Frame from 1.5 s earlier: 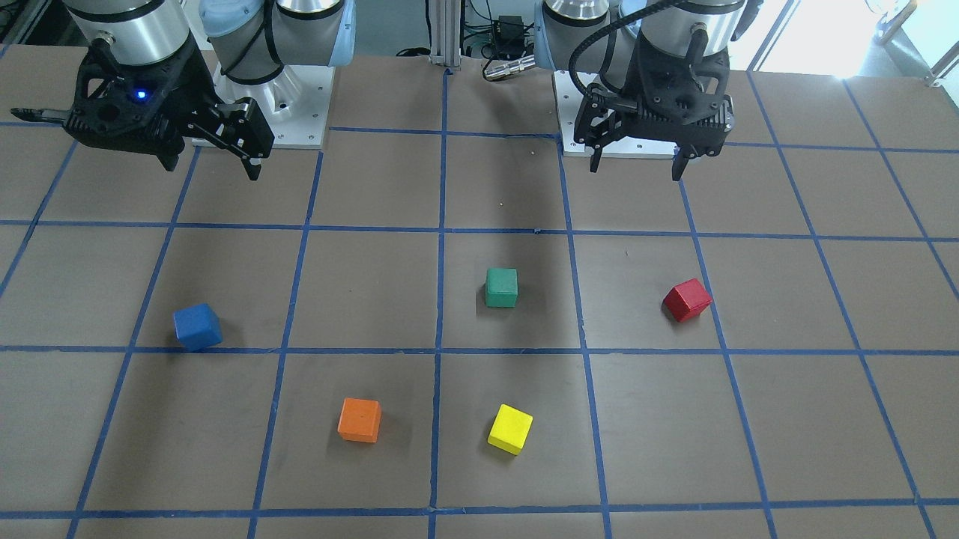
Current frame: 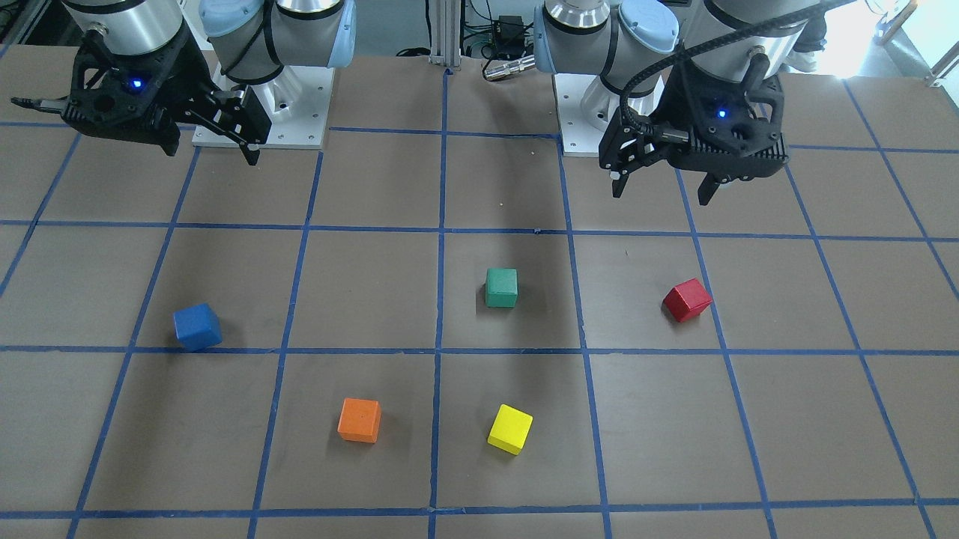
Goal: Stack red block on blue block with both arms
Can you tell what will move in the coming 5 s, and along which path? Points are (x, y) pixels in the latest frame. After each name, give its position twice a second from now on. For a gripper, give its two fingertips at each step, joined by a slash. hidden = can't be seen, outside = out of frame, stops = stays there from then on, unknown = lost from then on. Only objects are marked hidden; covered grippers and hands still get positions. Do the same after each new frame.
red block: (686, 299) (686, 299) (686, 299) (686, 299) (686, 299) (686, 303) (684, 305) (608, 314) (543, 325) (492, 335) (442, 346)
robot's left gripper: (697, 200)/(620, 194) (738, 216)/(671, 217) (743, 258)/(691, 267) (719, 278)/(672, 288) (706, 286)/(661, 295) (700, 294)/(666, 299) (698, 298)/(669, 299) (633, 309)/(601, 306) (527, 311)/(494, 306) (471, 334)/(440, 331) (465, 339)/(425, 334)

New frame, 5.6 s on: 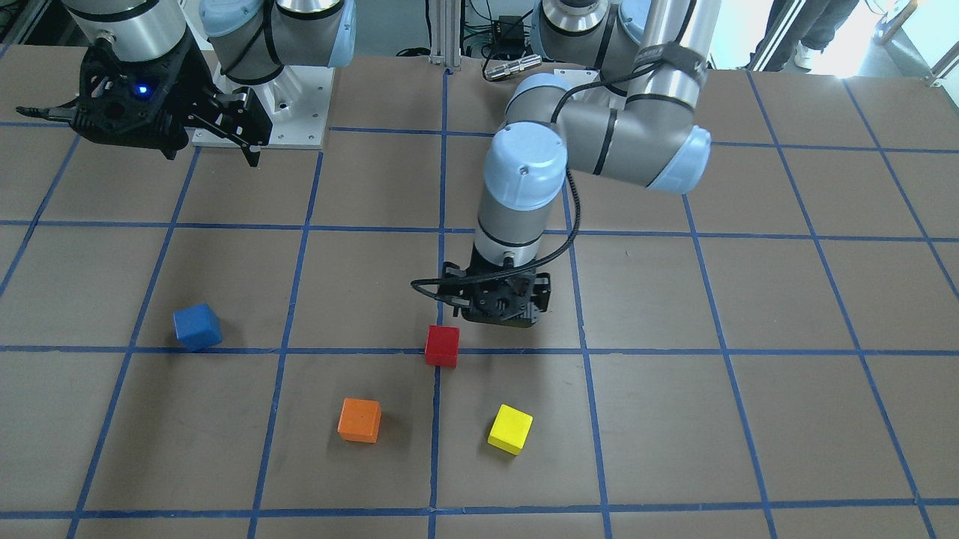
red block: (441, 346) (441, 346) (441, 346) (441, 346) (441, 346) (441, 346) (402, 339) (335, 327) (272, 317) (232, 317) (192, 317)
robot's left gripper: (514, 320)/(457, 314) (639, 246)/(570, 236) (691, 189)/(614, 180) (677, 214)/(603, 204) (706, 204)/(634, 200) (708, 201)/(635, 198) (712, 202)/(638, 200) (705, 205)/(630, 202) (701, 206)/(626, 203) stops
robot's right gripper: (253, 161)/(177, 153) (276, 212)/(204, 205) (372, 289)/(307, 284) (434, 322)/(374, 318) (459, 339)/(403, 336) (462, 345)/(409, 342) (456, 344)/(425, 341) (417, 335)/(383, 331) (287, 311)/(249, 310) (199, 297)/(160, 303) (186, 308)/(149, 316)

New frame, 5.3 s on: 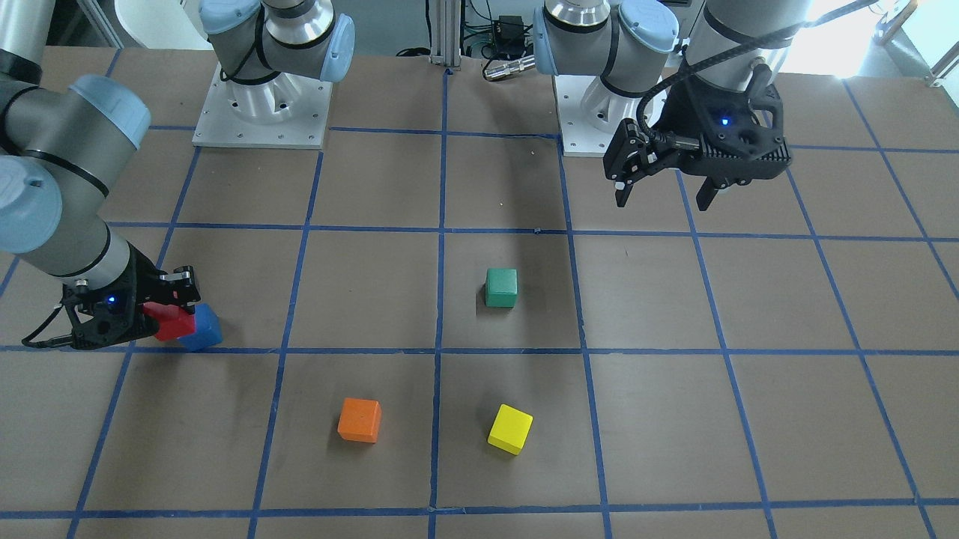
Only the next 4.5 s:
robot's right gripper: (193, 310)/(156, 319) (195, 309)/(158, 318) (199, 306)/(163, 314) (201, 305)/(166, 313) (203, 305)/(161, 314) (202, 287)/(139, 299) (192, 208)/(122, 210) (228, 167)/(160, 158) (276, 162)/(208, 156) (277, 165)/(208, 158)

